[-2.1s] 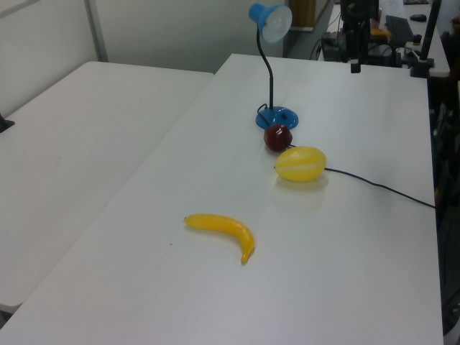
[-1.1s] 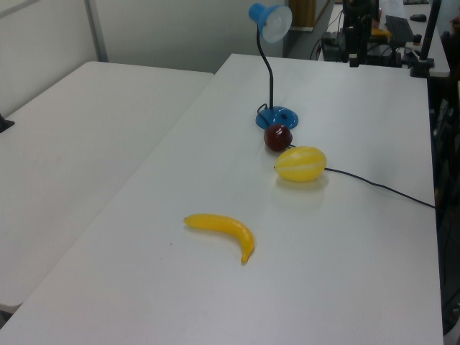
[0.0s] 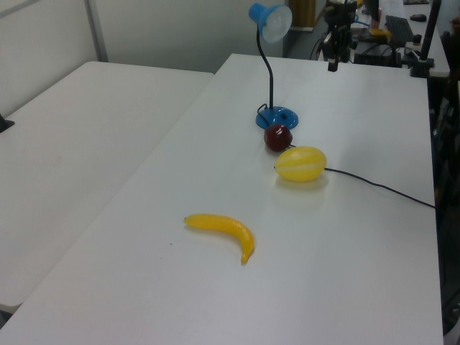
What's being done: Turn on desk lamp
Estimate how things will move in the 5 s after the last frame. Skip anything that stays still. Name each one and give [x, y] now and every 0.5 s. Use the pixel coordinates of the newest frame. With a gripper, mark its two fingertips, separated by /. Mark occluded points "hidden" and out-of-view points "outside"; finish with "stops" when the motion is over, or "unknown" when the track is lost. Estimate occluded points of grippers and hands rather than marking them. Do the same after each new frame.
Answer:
gripper: [333, 70]/[333, 70] [313, 80]/[313, 80] [301, 92]/[301, 92] [295, 97]/[294, 97] [290, 101]/[290, 101] [285, 111]/[285, 111] [282, 110]/[282, 110] [281, 112]/[281, 112] stops

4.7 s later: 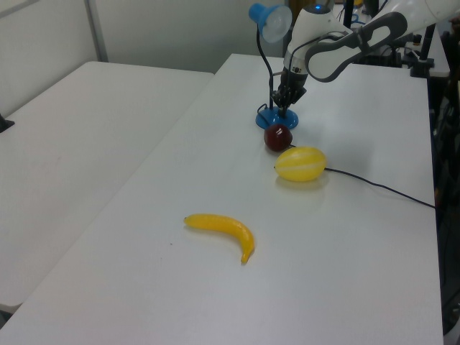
gripper: [282, 114]/[281, 114] [281, 114]/[281, 114] [281, 114]/[281, 114] [280, 113]/[280, 113] [284, 104]/[284, 104] [299, 93]/[298, 93] [331, 84]/[331, 84] [350, 78]/[348, 82] [354, 54]/[350, 67] [355, 51]/[349, 64] [361, 51]/[356, 64]

